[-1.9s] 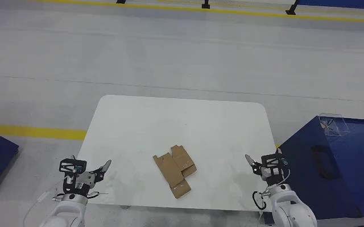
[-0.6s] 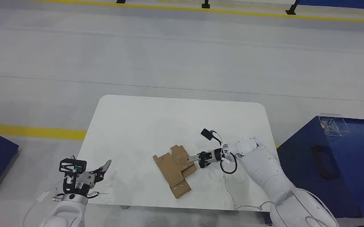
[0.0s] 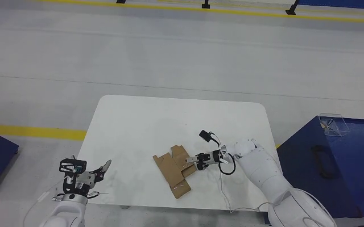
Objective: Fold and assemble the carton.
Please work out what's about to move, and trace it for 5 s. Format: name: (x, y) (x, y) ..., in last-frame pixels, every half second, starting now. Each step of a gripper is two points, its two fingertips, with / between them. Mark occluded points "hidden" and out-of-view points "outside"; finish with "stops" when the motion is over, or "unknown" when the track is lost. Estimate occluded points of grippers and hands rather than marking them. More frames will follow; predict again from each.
brown cardboard carton: (175, 170) (175, 170) (175, 170) (174, 169) (173, 162) (196, 149) (225, 148) (226, 146) (222, 146) (219, 141) (212, 132)
robot's right gripper: (186, 160)/(197, 166) (186, 160)/(197, 166) (185, 160)/(195, 168) (182, 161)/(192, 168) (182, 162)/(183, 162) (199, 143)/(199, 143) (248, 158)/(247, 158) (245, 158)/(244, 158) (244, 148)/(243, 148) (250, 149)/(249, 149) (266, 132)/(265, 132)

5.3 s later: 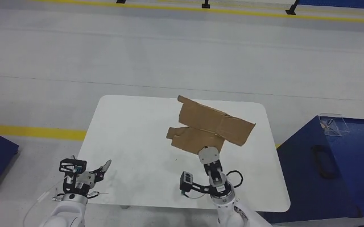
brown cardboard carton: (208, 126) (220, 128) (231, 131) (243, 133) (277, 129) (320, 108) (225, 160) (276, 142) (284, 131) (238, 129) (246, 123)
robot's right gripper: (207, 145)/(207, 145) (200, 140)/(200, 140) (281, 142)/(280, 142) (262, 151)/(261, 150) (291, 151)/(291, 150) (325, 134)/(325, 133) (243, 174)/(244, 174) (301, 177)/(302, 177) (284, 148)/(283, 148) (250, 148)/(250, 148) (268, 136)/(267, 136)

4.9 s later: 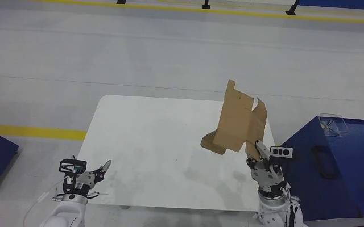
brown cardboard carton: (238, 121) (282, 131) (275, 131) (268, 131) (257, 135) (227, 149) (198, 168) (183, 180) (180, 180) (186, 170) (193, 161)
robot's left gripper: (75, 157)/(112, 162) (75, 157)/(112, 162) (75, 157)/(112, 162) (75, 157)/(112, 162) (75, 157)/(112, 162) (85, 157)/(118, 162) (149, 171)/(150, 165) (167, 184)/(169, 181) (172, 187)/(172, 187) (172, 181)/(172, 181) (185, 164)/(185, 164)
robot's right gripper: (255, 140)/(254, 140) (277, 146)/(277, 146) (241, 152)/(241, 152) (317, 136)/(316, 136) (271, 150)/(270, 150) (253, 152)/(253, 152) (212, 175)/(211, 175) (200, 183)/(200, 184) (193, 189)/(193, 189) (208, 179)/(190, 195) (240, 182)/(215, 175)

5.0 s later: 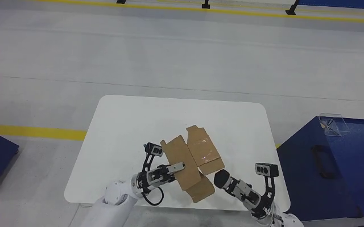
brown cardboard carton: (193, 161) (199, 161) (205, 161) (212, 162) (220, 166) (210, 183) (201, 198) (199, 201) (198, 201) (200, 197) (206, 191)
robot's left gripper: (185, 164)/(185, 164) (189, 166)/(189, 166) (190, 166)/(190, 166) (163, 149)/(139, 146) (155, 144)/(128, 142) (171, 153)/(163, 166) (186, 164)/(185, 187) (194, 183)/(196, 203) (193, 180)/(196, 198) (180, 167)/(185, 185) (165, 172)/(188, 190)
robot's right gripper: (240, 182)/(215, 175) (218, 192)/(202, 180) (199, 184)/(198, 184) (219, 177)/(219, 177) (224, 174)/(224, 174) (220, 201)/(220, 201) (214, 220)/(214, 219) (208, 224)/(208, 224) (209, 224)/(209, 224) (209, 213)/(209, 213) (215, 203)/(215, 202)

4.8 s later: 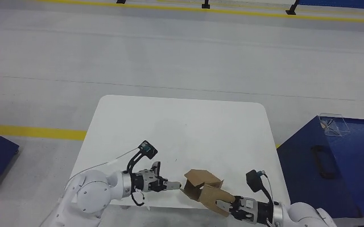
brown cardboard carton: (206, 191) (205, 191) (206, 191) (205, 189) (201, 188) (200, 182) (206, 182) (208, 162) stops
robot's left gripper: (163, 168)/(181, 187) (168, 173)/(192, 188) (178, 172)/(197, 184) (193, 179)/(196, 181) (197, 176)/(197, 176) (202, 178)/(202, 178) (208, 181)/(208, 181) (214, 176)/(214, 175) (215, 177)/(215, 177) (213, 176)/(213, 176) (213, 176)/(213, 175)
robot's right gripper: (215, 203)/(215, 202) (214, 203)/(215, 203) (214, 203)/(214, 203) (214, 201)/(214, 201) (215, 209)/(215, 195) (237, 192)/(253, 173) (235, 190)/(254, 173) (240, 173)/(258, 164) (217, 180)/(238, 171) (223, 177)/(242, 168) (225, 185)/(241, 171)

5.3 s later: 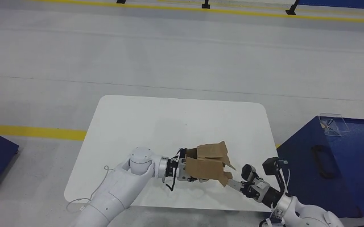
brown cardboard carton: (208, 163) (209, 163) (213, 171) (213, 173) (213, 173) (213, 172) (209, 166) (208, 162) (206, 160) (204, 158) (203, 157)
robot's left gripper: (212, 173)/(213, 173) (214, 174)/(214, 174) (218, 183)/(218, 183) (216, 185)/(217, 184) (217, 183)/(217, 183) (216, 183)/(217, 182) (216, 176)/(216, 175) (212, 169)/(212, 168) (214, 171)/(214, 170) (212, 166)/(212, 166) (213, 167)/(213, 167)
robot's right gripper: (226, 182)/(242, 169) (232, 174)/(248, 165) (229, 170)/(247, 164) (229, 167)/(247, 162) (232, 174)/(247, 165) (223, 172)/(239, 164) (228, 170)/(244, 162) (233, 169)/(251, 164) (224, 167)/(243, 161) (230, 174)/(250, 166) (219, 168)/(239, 161)

